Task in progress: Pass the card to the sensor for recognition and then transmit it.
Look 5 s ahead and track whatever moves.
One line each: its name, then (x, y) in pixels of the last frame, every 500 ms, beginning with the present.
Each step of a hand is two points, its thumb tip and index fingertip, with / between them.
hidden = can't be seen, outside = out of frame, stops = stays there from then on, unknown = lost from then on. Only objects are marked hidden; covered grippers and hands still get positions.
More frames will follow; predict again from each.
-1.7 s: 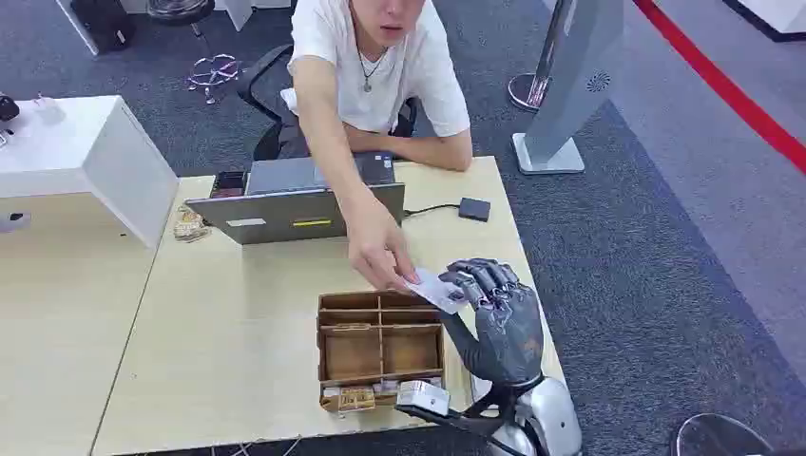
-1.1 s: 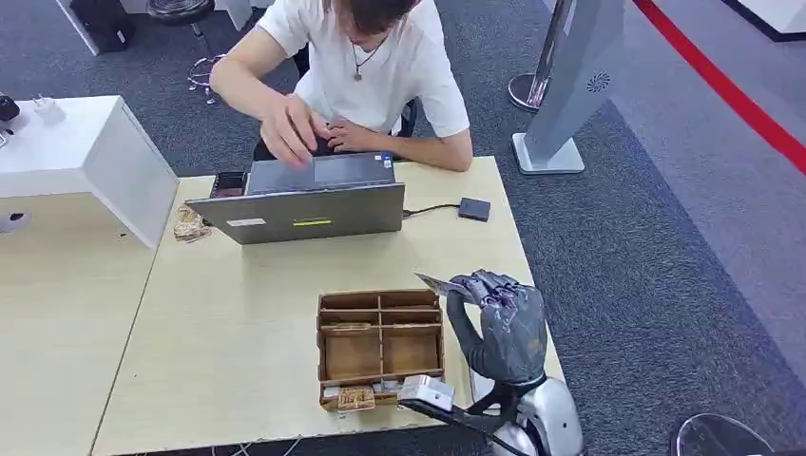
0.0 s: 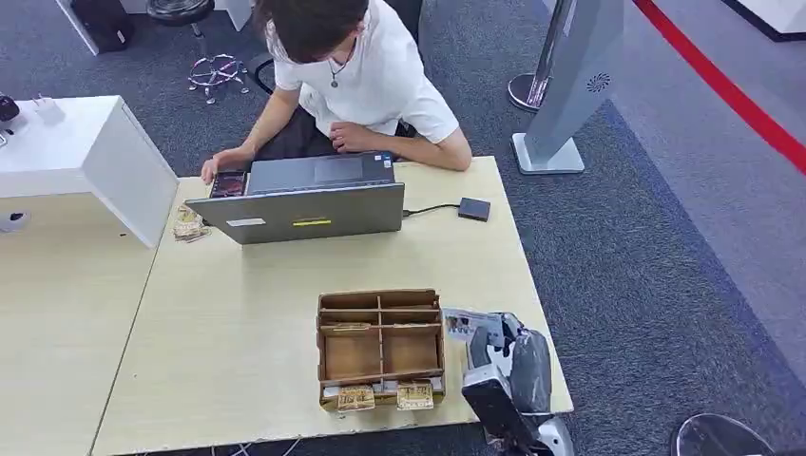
white printed card: (471, 326) (488, 340) (500, 351) (502, 355) (503, 357) (506, 359) (505, 363) (502, 368) (506, 369) stops
robot hand: (480, 330)/(485, 320) (496, 346)/(506, 334) (507, 356)/(521, 344) (508, 357)/(523, 347) (509, 358)/(524, 348) (513, 360)/(528, 350) (513, 365)/(529, 354) stops
human hand on the left: (217, 169)/(206, 183) (221, 167)/(208, 181) (227, 166)/(209, 180) (232, 167)/(207, 178) (225, 169)/(203, 180) (212, 174)/(199, 185) (215, 175)/(203, 184) (217, 175)/(204, 183) (231, 172)/(210, 179) (241, 170)/(215, 176) (233, 171)/(212, 176)

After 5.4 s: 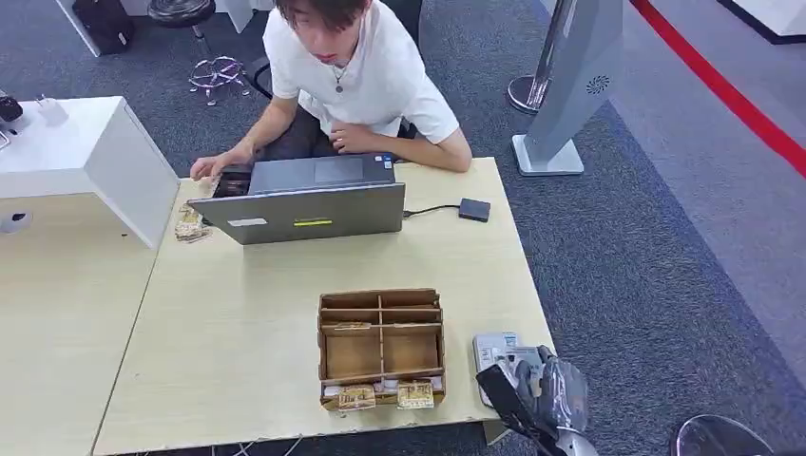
white printed card: (516, 363) (525, 361) (524, 338) (503, 305) (467, 258) (425, 210) (351, 183) (309, 114) (331, 127) (332, 126) hidden
robot hand: (523, 364)/(536, 354) (531, 364)/(546, 353) (530, 341)/(545, 332) (510, 309)/(521, 297) (476, 264)/(480, 252) (442, 224)/(441, 203) (406, 239)/(410, 178) (397, 270)/(415, 189) (390, 309)/(412, 227) (390, 345)/(394, 265) (398, 365)/(385, 290)
human hand on the left: (214, 174)/(196, 179) (225, 149)/(211, 158) (276, 127)/(270, 141) (359, 129)/(349, 144) (401, 177)/(393, 198) (422, 204)/(418, 228) (348, 178)/(347, 190) (300, 109)/(303, 120) (320, 124)/(324, 132) (292, 129)/(295, 140) (243, 136)/(242, 149)
human hand on the right: (338, 123)/(330, 135) (338, 128)/(329, 139) (338, 130)/(329, 141) (340, 131)/(332, 141) (345, 134)/(335, 143) (349, 135)/(337, 143) (343, 128)/(332, 139) (336, 124)/(324, 139) stops

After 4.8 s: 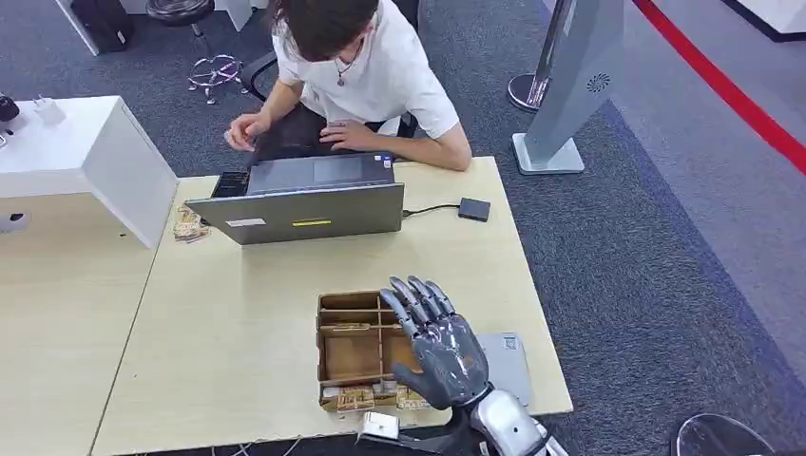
white printed card: hidden hidden (326, 130) (321, 111) hidden hidden hidden hidden hidden hidden hidden
gold ornamental card: (408, 327) (408, 327) (408, 327) (408, 327) (408, 327) (409, 327) (410, 326) (411, 325) (411, 319) (408, 300) (401, 266)
robot hand: (395, 367)/(383, 291) (403, 363)/(389, 289) (408, 356)/(394, 288) (412, 348)/(400, 291) (419, 342)/(411, 297) (424, 338)/(419, 302) (425, 335)/(421, 308) (427, 333)/(423, 314) (429, 330)/(425, 312) (428, 315)/(425, 296) (422, 280)/(420, 261)
human hand on the left: (249, 135)/(249, 149) (234, 137)/(230, 150) (255, 115)/(251, 133) (257, 109)/(259, 128) (195, 167)/(194, 175) (199, 188)/(188, 192) stops
human hand on the right: (330, 125)/(320, 139) (328, 136)/(316, 146) (325, 127)/(317, 139) (311, 107)/(313, 121) (295, 123)/(302, 133) (297, 143)/(306, 150) (303, 144)/(308, 151) (310, 145)/(311, 152) (305, 142)/(302, 149) (317, 149)/(309, 156) (356, 170)/(341, 180)

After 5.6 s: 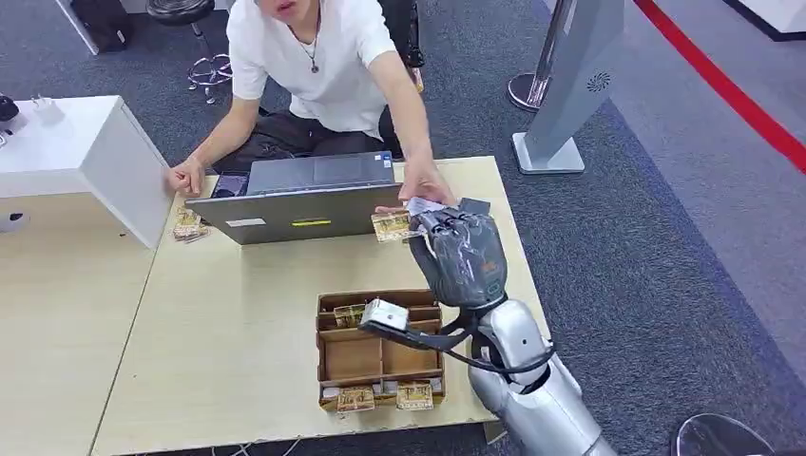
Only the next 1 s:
white printed card: (426, 209) (374, 169) (323, 128)
robot hand: (414, 238)/(414, 219) (412, 256)/(434, 209) (410, 274)/(453, 198)
human hand on the right: (403, 196)/(380, 209) (359, 162)/(349, 174) (316, 128)/(318, 139)

